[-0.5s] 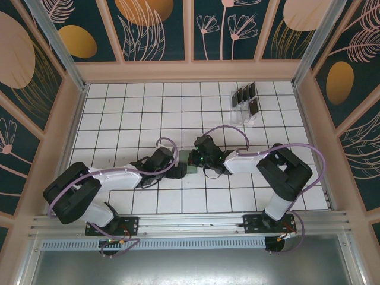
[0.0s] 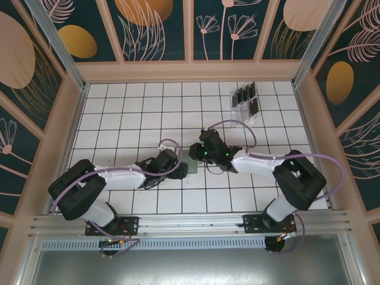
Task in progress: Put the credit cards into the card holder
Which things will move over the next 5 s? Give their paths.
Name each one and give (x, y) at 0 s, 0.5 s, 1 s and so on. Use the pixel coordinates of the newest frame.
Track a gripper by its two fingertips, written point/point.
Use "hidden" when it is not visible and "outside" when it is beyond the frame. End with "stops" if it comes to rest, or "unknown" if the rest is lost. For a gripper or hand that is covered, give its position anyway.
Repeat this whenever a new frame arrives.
robot's left gripper: (164, 164)/(183, 167) (163, 164)/(183, 167) (163, 164)/(183, 167) (163, 164)/(183, 167) (163, 164)/(183, 166) (163, 164)/(183, 166) (164, 164)/(183, 166) (163, 164)/(183, 166) (163, 164)/(183, 166) (151, 154)/(170, 152) (153, 154)/(173, 154)
robot's right gripper: (191, 151)/(194, 151) (202, 149)/(209, 150) (204, 153)/(207, 153) (204, 155)/(207, 156) (203, 155)/(206, 156) (203, 156)/(203, 156) (195, 156)/(195, 156) (191, 157)/(191, 157) (187, 155)/(187, 155) stops

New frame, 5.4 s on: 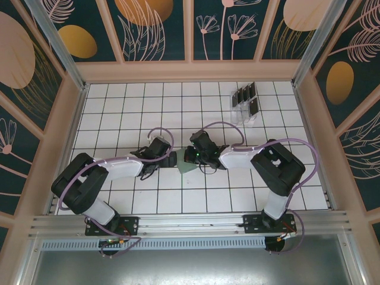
robot's left gripper: (152, 157)/(171, 156) (152, 157)/(171, 157) (152, 157)/(171, 157) (152, 157)/(171, 157) (152, 157)/(172, 157) (152, 157)/(171, 157) (152, 157)/(172, 157) (138, 132)/(160, 129) (110, 125)/(132, 119) (94, 139)/(115, 132) (101, 133)/(123, 129)
robot's right gripper: (186, 155)/(186, 155) (186, 155)/(186, 155) (185, 156)/(185, 156) (184, 157)/(184, 157) (184, 158)/(184, 158) (184, 159)/(184, 159) (180, 158)/(188, 158) (199, 136)/(218, 138) (260, 117)/(280, 128) (265, 126)/(285, 135) (262, 132)/(281, 138)

